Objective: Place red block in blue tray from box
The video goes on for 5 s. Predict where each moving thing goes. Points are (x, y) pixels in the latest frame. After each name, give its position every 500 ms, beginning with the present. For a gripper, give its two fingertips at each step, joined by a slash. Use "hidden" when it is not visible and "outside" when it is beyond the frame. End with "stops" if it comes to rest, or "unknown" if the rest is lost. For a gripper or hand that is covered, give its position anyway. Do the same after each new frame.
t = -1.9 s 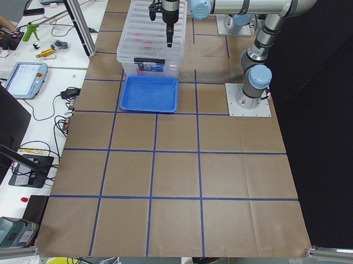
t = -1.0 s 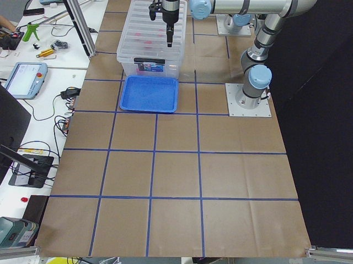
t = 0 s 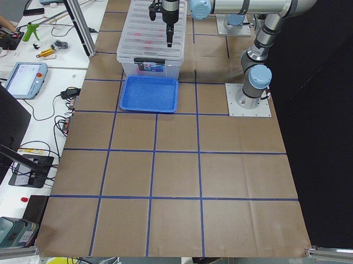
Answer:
clear ribbed box lid: (154, 25) (154, 25) (154, 24) (154, 23) (155, 16) (156, 11) (156, 8) stops
robot's left gripper: (170, 47)/(170, 36) (170, 47)/(170, 36) (169, 47)/(170, 36) (166, 47)/(172, 37) (158, 47)/(172, 42) (152, 47)/(168, 45) (150, 43)/(165, 44) (151, 51)/(165, 51) (151, 59)/(164, 59) (150, 65)/(162, 64) (154, 66)/(160, 66)
robot's right gripper: outside (169, 2)/outside (168, 2)/outside (167, 1)/outside outside outside outside outside outside outside outside

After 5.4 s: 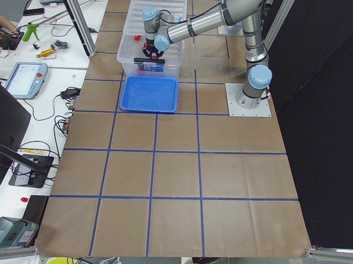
red block: (154, 57) (153, 54) (152, 59) (153, 81) (154, 90) (155, 92) stops
clear ribbed box lid: (157, 7) (157, 7) (157, 7) (157, 7) (157, 7) (157, 7) (157, 7) (156, 11) (155, 16) (155, 20) (154, 23)
robot's left gripper: (154, 62)/(158, 62) (153, 50)/(158, 49) (149, 64)/(155, 63) (151, 81)/(157, 81) (152, 90)/(157, 90) (153, 92)/(158, 92) (152, 93)/(159, 93) (147, 80)/(162, 80) (154, 62)/(170, 60) (158, 54)/(173, 49) (163, 46)/(171, 37)

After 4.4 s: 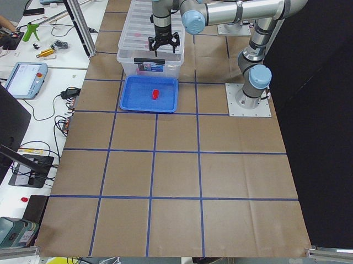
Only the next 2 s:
robot's left gripper: (157, 55)/(173, 52) (161, 48)/(172, 40) (165, 42)/(168, 31) (165, 40)/(166, 29) (165, 40)/(166, 29)

